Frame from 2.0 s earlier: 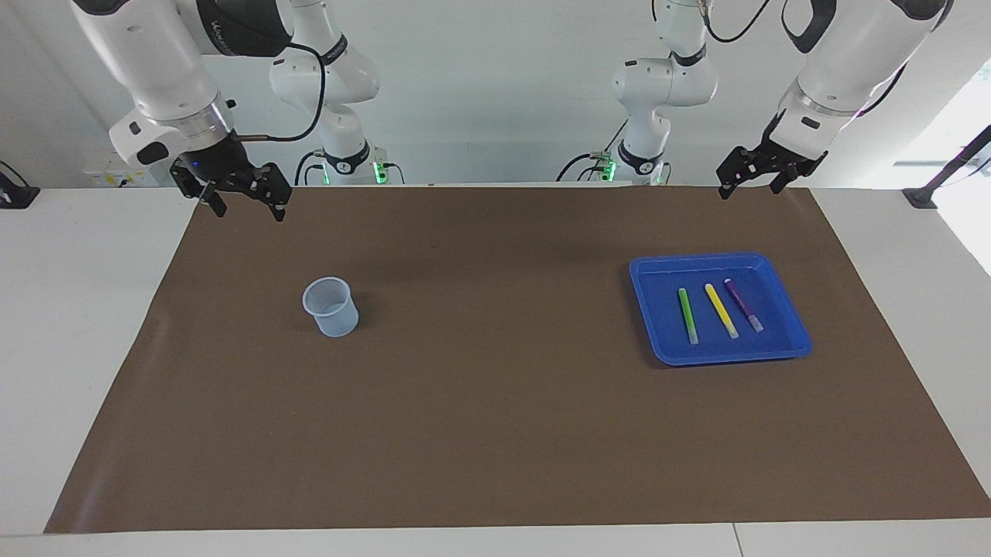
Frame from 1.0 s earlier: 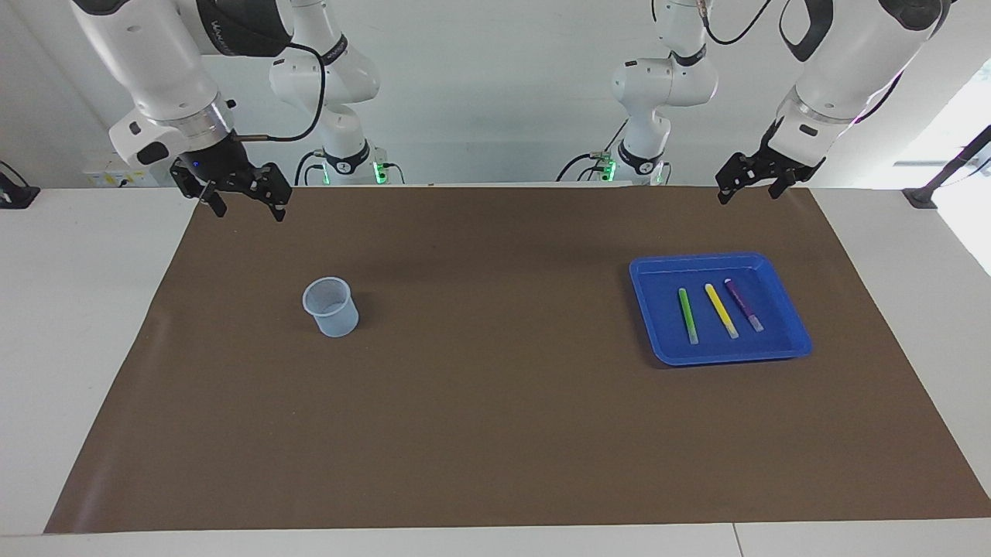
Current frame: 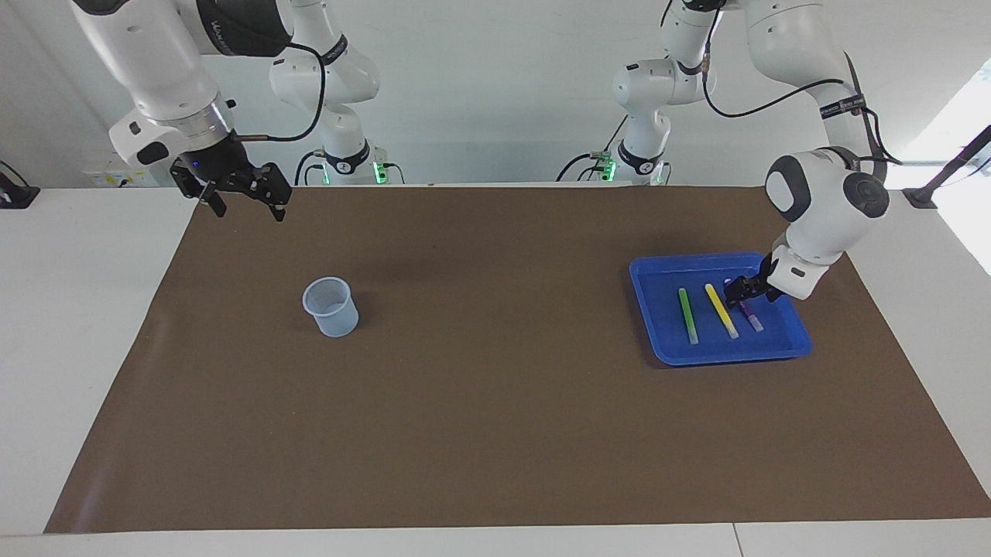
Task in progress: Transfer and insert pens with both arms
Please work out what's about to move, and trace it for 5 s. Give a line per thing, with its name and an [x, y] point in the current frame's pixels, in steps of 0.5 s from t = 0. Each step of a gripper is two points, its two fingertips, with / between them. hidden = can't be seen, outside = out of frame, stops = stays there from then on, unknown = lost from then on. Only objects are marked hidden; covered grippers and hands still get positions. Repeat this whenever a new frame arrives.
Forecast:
purple pen: [743, 305] [743, 305] [743, 305] [743, 305] [745, 305] [746, 302] [744, 289] [709, 269] [659, 249] [613, 232] [568, 215]
robot's left gripper: [729, 306]/[767, 299] [736, 315]/[771, 311] [738, 317]/[768, 314] [740, 318]/[761, 315] [745, 318]/[752, 317] [745, 316]/[752, 316] [750, 303]/[756, 301] [709, 284]/[713, 280] [674, 259]/[674, 253] [622, 231]/[621, 223] [553, 217]/[552, 210]
robot's right gripper: [225, 213]/[279, 217] [225, 213]/[279, 217] [225, 213]/[279, 217] [225, 213]/[279, 217] [225, 213]/[279, 217] [225, 213]/[279, 217] [225, 213]/[279, 217] [225, 213]/[279, 217] [234, 211]/[288, 213] [321, 204]/[367, 200] [395, 187]/[436, 182]

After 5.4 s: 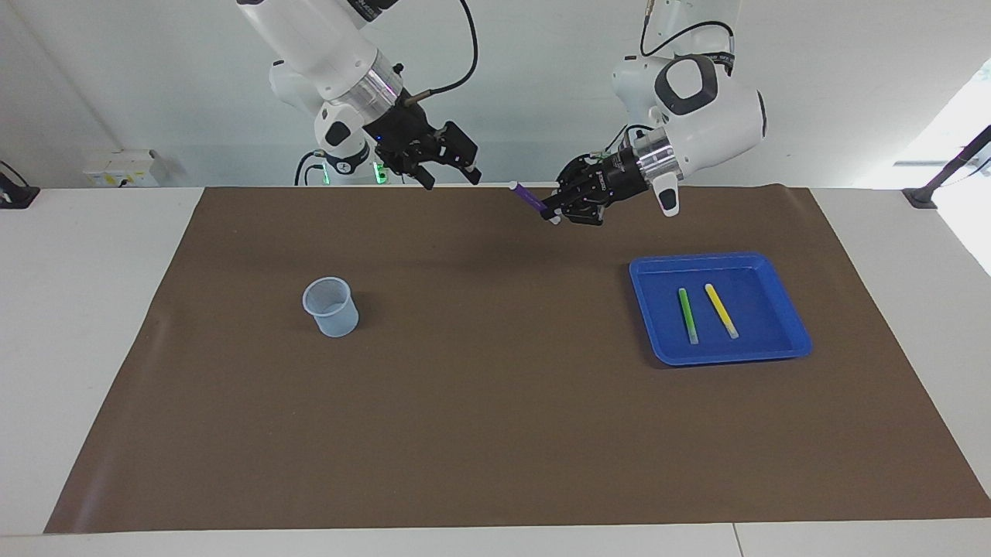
purple pen: [534, 203] [530, 203] [530, 203] [529, 203] [525, 205] [517, 210] [472, 236] [379, 262] [321, 282] [315, 300] [318, 307]
robot's left gripper: [541, 217]/[540, 209] [536, 216]/[535, 208] [537, 217]/[535, 210] [538, 218]/[536, 211] [536, 218]/[534, 211] [540, 224]/[535, 206] [557, 235]/[545, 196] [590, 245]/[578, 207] [639, 254]/[633, 218] [684, 254]/[690, 224] [717, 260]/[739, 241]
robot's right gripper: [435, 186]/[477, 181] [481, 186]/[525, 177] [493, 187]/[536, 177] [490, 197]/[530, 187] [513, 194]/[522, 192] [506, 199]/[516, 196] [462, 224]/[472, 223] [362, 254]/[371, 253] [302, 270]/[312, 270] [297, 283]/[307, 282] [301, 297]/[310, 296]

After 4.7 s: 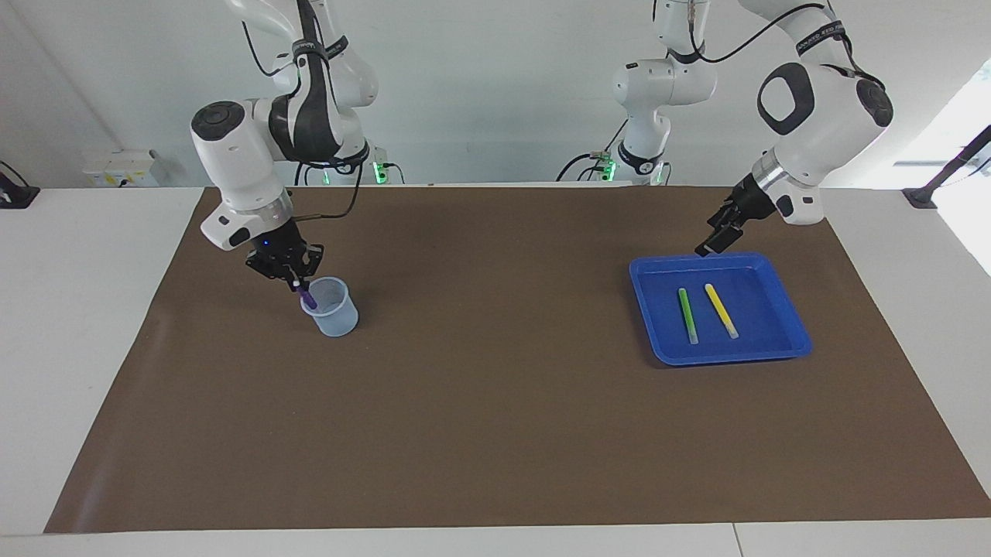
yellow pen: [722, 311] [722, 311] [722, 311] [722, 311] [722, 311] [722, 311] [726, 311] [730, 305] [719, 281] [666, 238] [601, 204]
robot's left gripper: [699, 253]/[711, 227] [723, 271]/[749, 254] [721, 298]/[753, 287] [714, 315]/[745, 308] [715, 317]/[742, 312] [717, 317]/[738, 313] [723, 317]/[730, 316] [729, 313]/[735, 312] [722, 290]/[727, 287] [667, 247]/[669, 241] [599, 212]/[599, 205]
robot's right gripper: [297, 289]/[306, 288] [296, 297]/[314, 296] [273, 297]/[320, 293] [256, 275]/[306, 274] [246, 252]/[298, 253] [281, 246]/[335, 245] [278, 240]/[333, 240] [259, 224]/[314, 226] [247, 213]/[302, 216] stops

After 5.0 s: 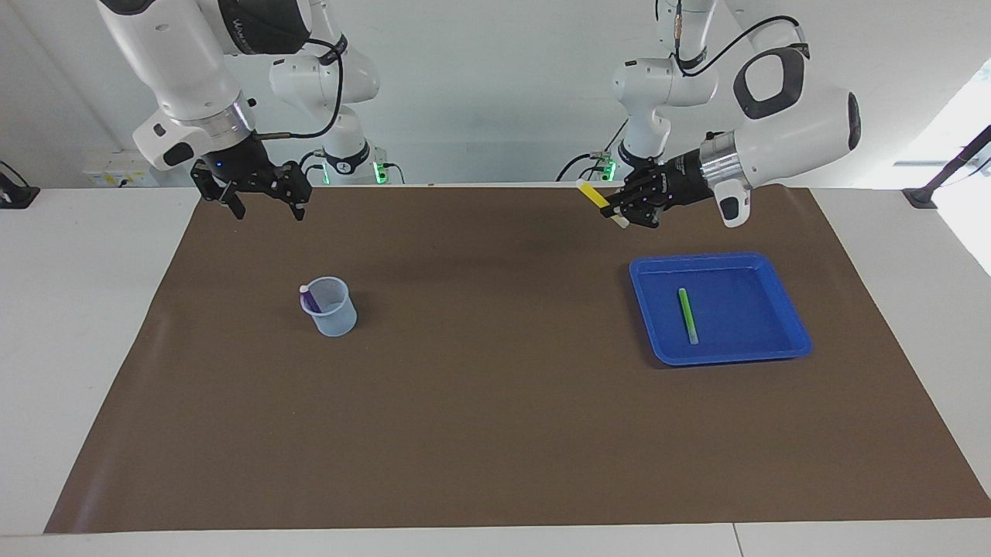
yellow pen: [602, 204] [547, 207] [517, 218] [515, 219] [516, 217] [517, 217] [517, 217] [513, 219] [460, 237] [374, 256] [328, 273]
robot's left gripper: [601, 213]/[601, 206] [548, 216]/[547, 209] [516, 228]/[514, 221] [517, 229]/[514, 221] [518, 227]/[514, 219] [518, 227]/[515, 219] [519, 227]/[516, 220] [519, 229]/[515, 219] [537, 242]/[518, 200] [551, 246]/[535, 205] [587, 248]/[581, 211]
robot's right gripper: [244, 215]/[299, 216] [247, 215]/[302, 216] [341, 208]/[388, 197] [425, 207]/[473, 191] [475, 220]/[523, 202] [487, 219]/[527, 203] [502, 220]/[515, 215] [501, 221]/[511, 218] [454, 240]/[464, 238] [357, 260]/[367, 260] [319, 274]/[329, 274]

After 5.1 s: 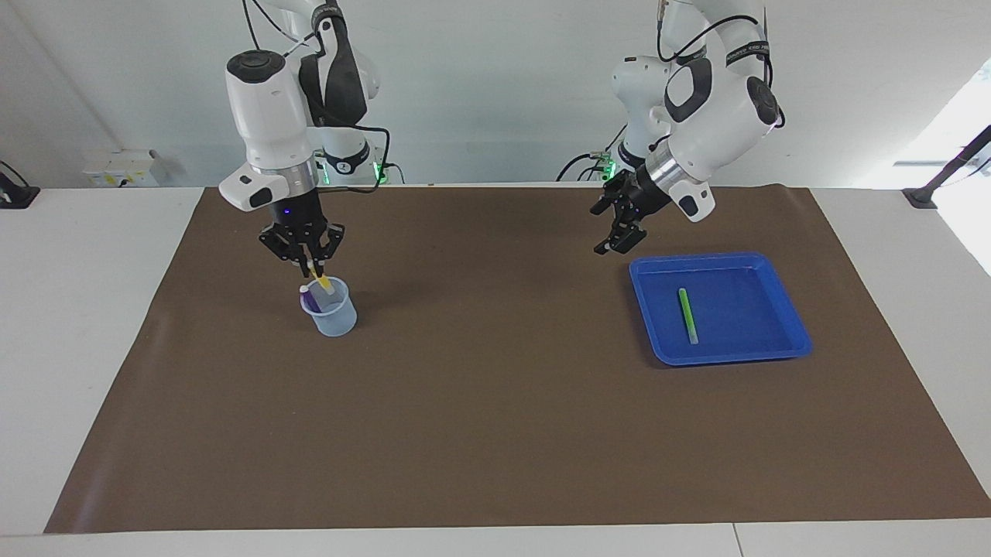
yellow pen: [319, 277] [319, 284] [324, 287] [329, 289] [330, 289] [328, 298] [327, 308] stops
green pen: [687, 316] [687, 316] [687, 316] [687, 316] [687, 316] [688, 316] [690, 316] [696, 315] [705, 308] [708, 284] [670, 242]
robot's left gripper: [598, 252]/[593, 216] [658, 264]/[664, 235] [677, 268]/[705, 252] [677, 294]/[715, 288] [675, 312]/[713, 309] [676, 318]/[711, 316] [684, 321]/[700, 320] [689, 321]/[696, 320] [702, 315]/[708, 314] [705, 290]/[710, 288] [668, 247]/[671, 242]
robot's right gripper: [309, 275]/[319, 275] [305, 281]/[315, 281] [312, 283]/[321, 282] [317, 285]/[326, 285] [318, 285]/[327, 285] [313, 285]/[332, 284] [303, 283]/[339, 282] [279, 263]/[330, 263] [245, 238]/[302, 240] [245, 222]/[300, 228] [243, 214]/[296, 219]

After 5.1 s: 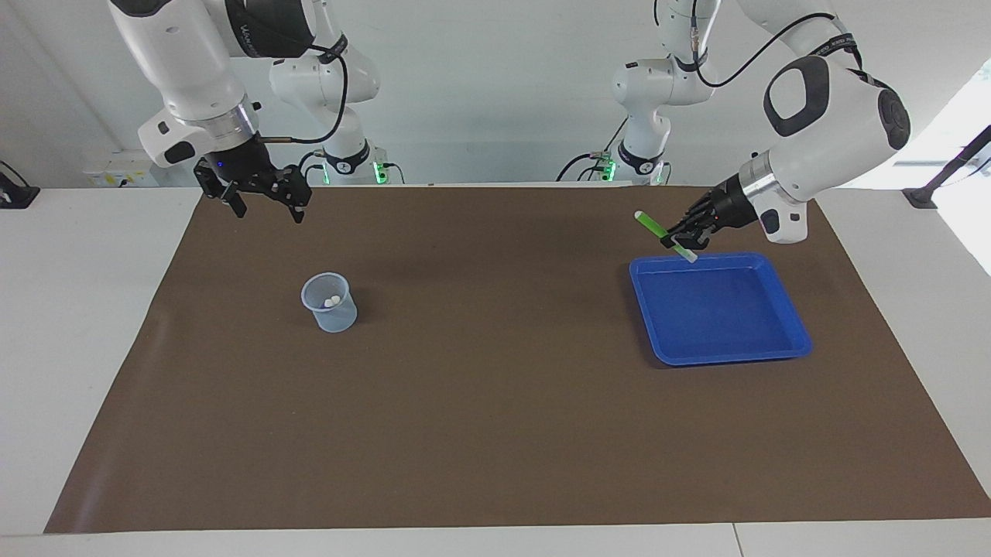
green pen: [666, 237] [607, 227] [541, 221] [516, 214] [516, 213] [515, 213] [495, 226] [403, 268] [319, 276] [313, 289] [319, 297]
robot's left gripper: [661, 243]/[663, 238] [605, 234]/[604, 226] [530, 229]/[528, 222] [516, 222]/[513, 215] [516, 221]/[514, 214] [518, 221]/[515, 214] [528, 235]/[515, 207] [549, 246]/[528, 205] [580, 261]/[562, 225] [623, 274]/[598, 238] [639, 281]/[614, 246]
robot's right gripper: [245, 214]/[298, 219] [304, 212]/[356, 210] [424, 204]/[472, 194] [467, 216]/[515, 204] [486, 216]/[520, 208] [503, 214]/[513, 211] [487, 226]/[496, 224] [397, 269]/[407, 267] [308, 272]/[318, 270] [303, 284]/[313, 282] [310, 291]/[319, 289]

